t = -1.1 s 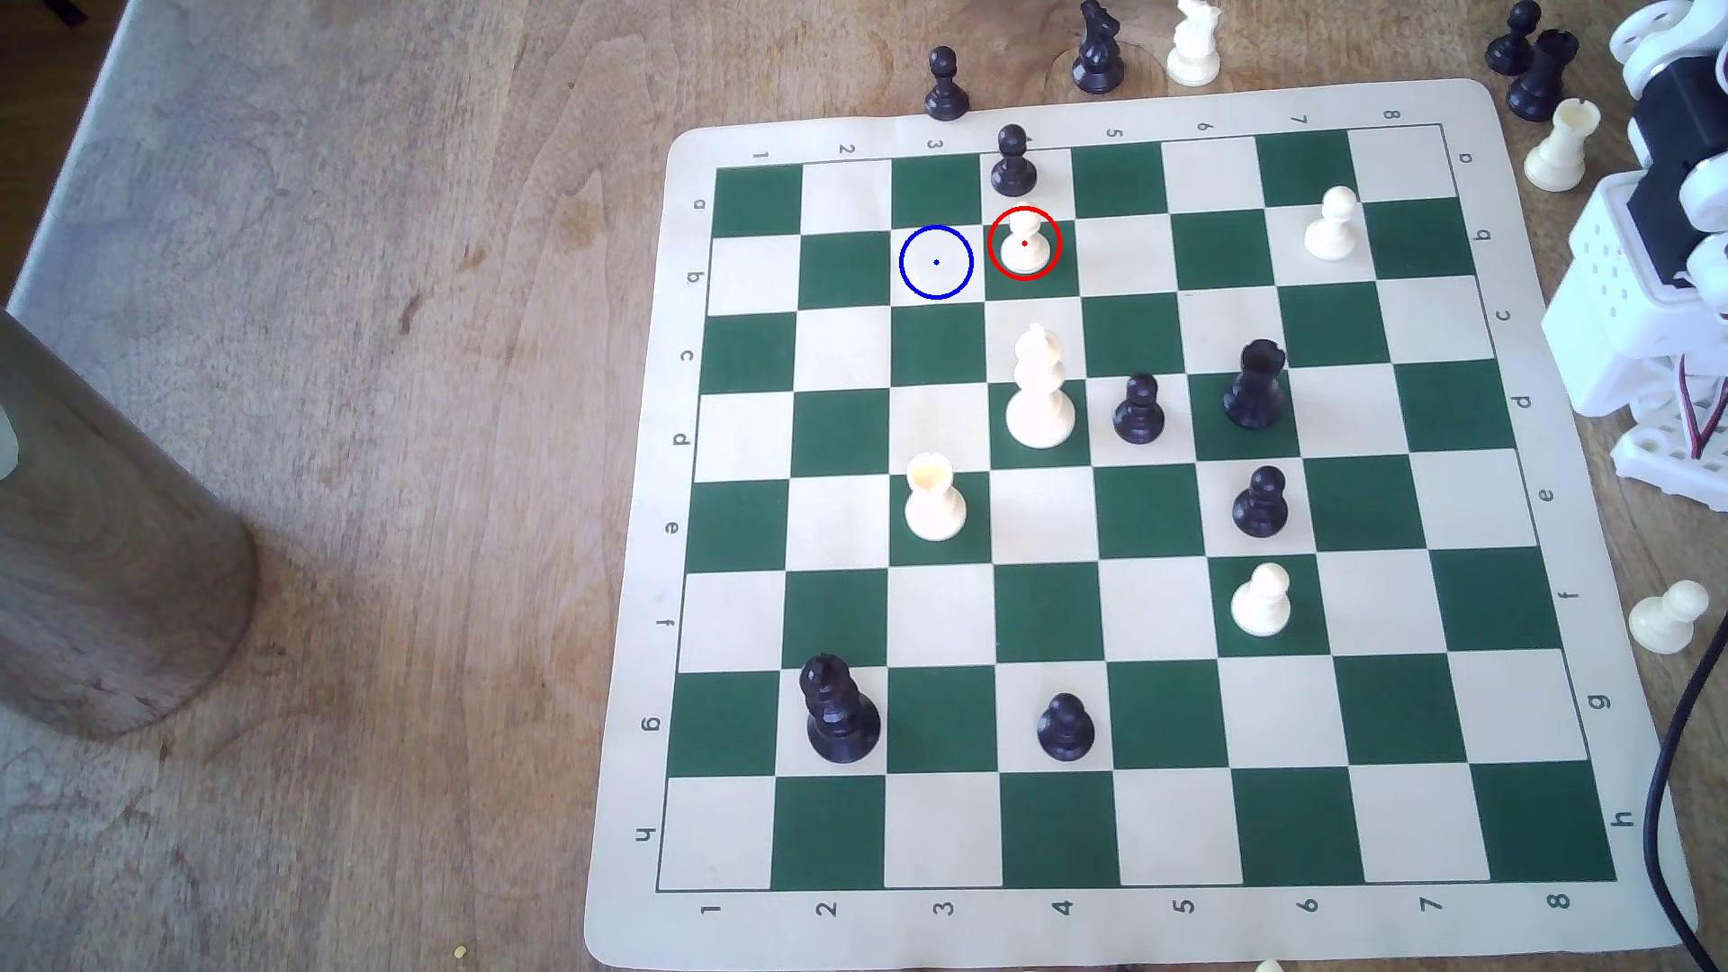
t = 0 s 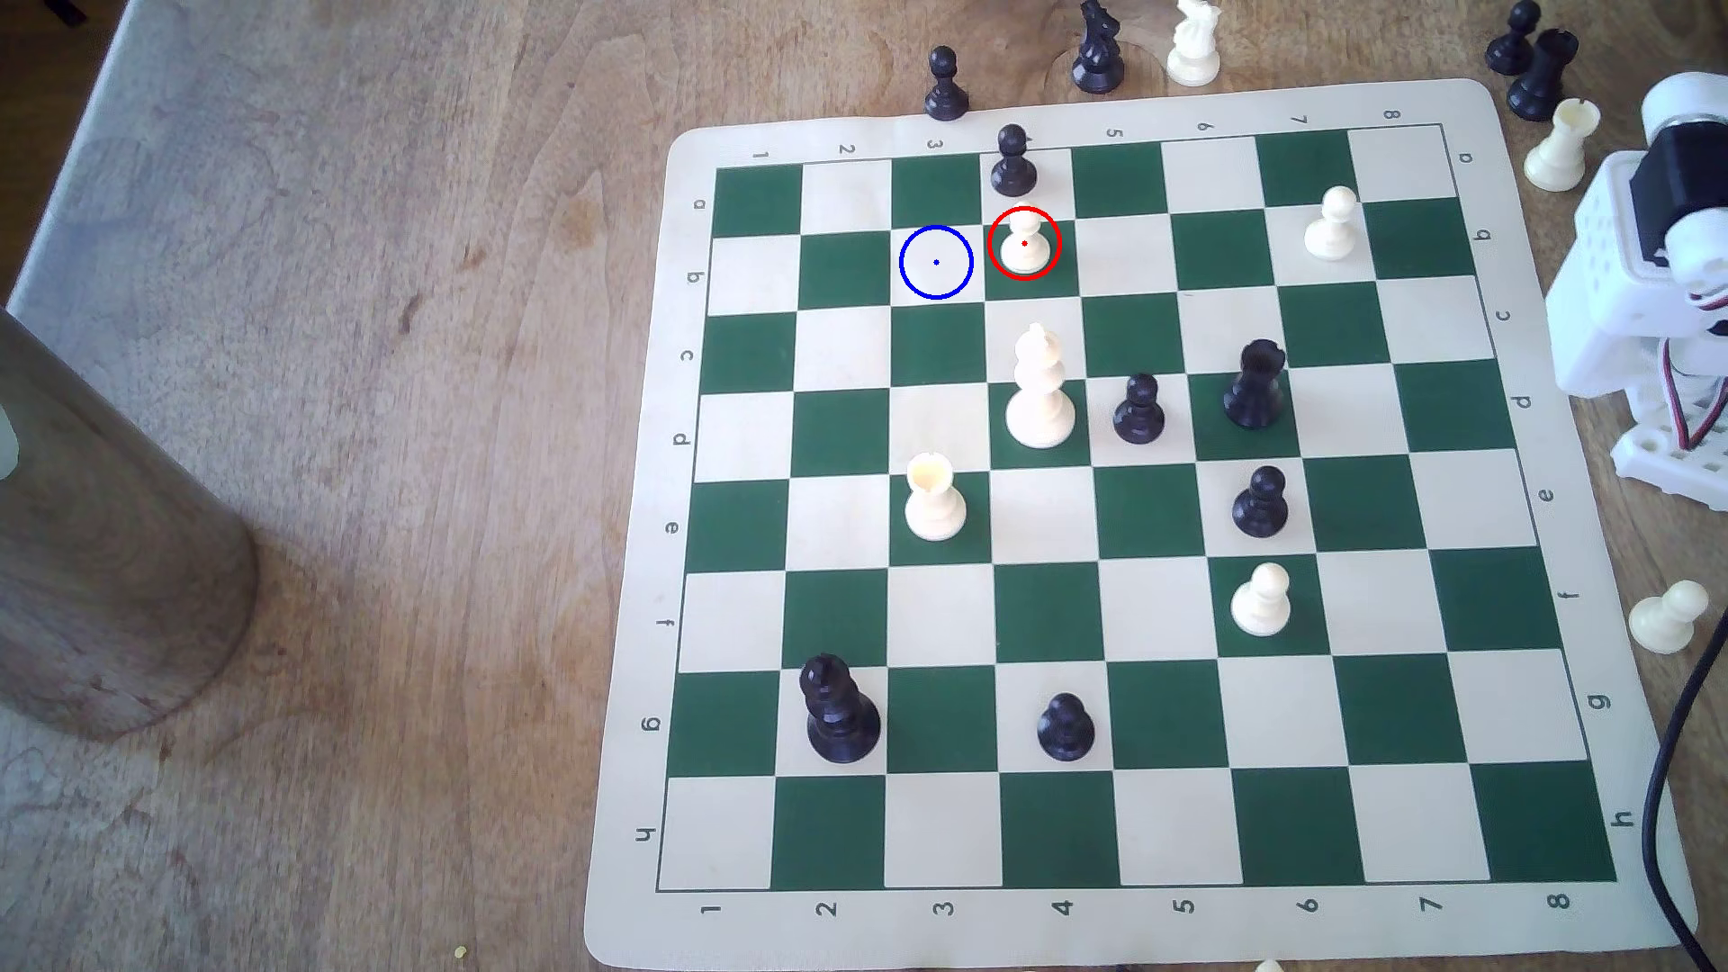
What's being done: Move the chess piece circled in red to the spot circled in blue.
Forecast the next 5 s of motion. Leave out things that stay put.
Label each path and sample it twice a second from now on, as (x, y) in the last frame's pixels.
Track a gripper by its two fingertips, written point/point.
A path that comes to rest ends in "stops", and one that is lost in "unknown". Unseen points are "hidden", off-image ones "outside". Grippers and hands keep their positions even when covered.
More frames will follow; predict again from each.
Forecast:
white pawn: (1026, 243) (1026, 243) (1026, 243) (1026, 243) (1026, 243) (1026, 243) (1026, 243) (1026, 243) (1039, 249) (1004, 247) (942, 241)
gripper: outside (1236, 5)/outside (1141, 122)/(1165, 92) (1044, 197)/(1072, 169) (998, 208)/(1027, 183) (1001, 230)/(1029, 204) (998, 234)/(1023, 213) (992, 241)/(1012, 223) (995, 250)/(1006, 240) (996, 210)/(1006, 200) (907, 226)/(916, 216)

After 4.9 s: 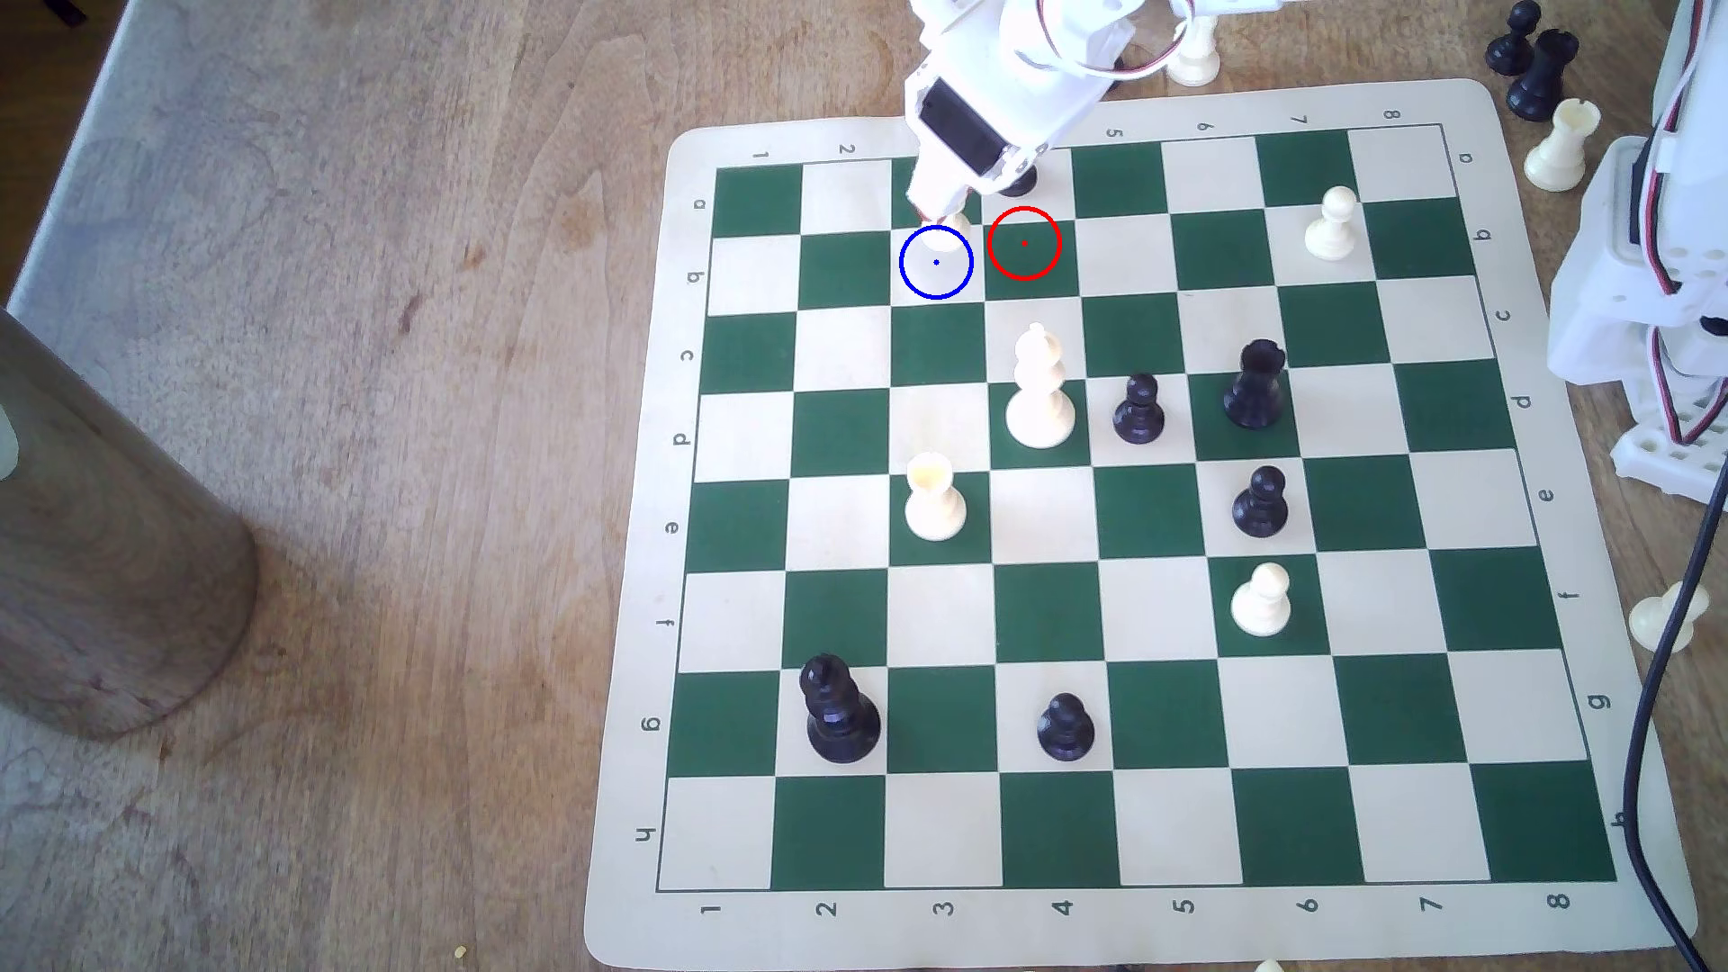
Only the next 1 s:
gripper: (918, 222)/(928, 212) (903, 253)/(912, 243) (912, 248)/(946, 208)

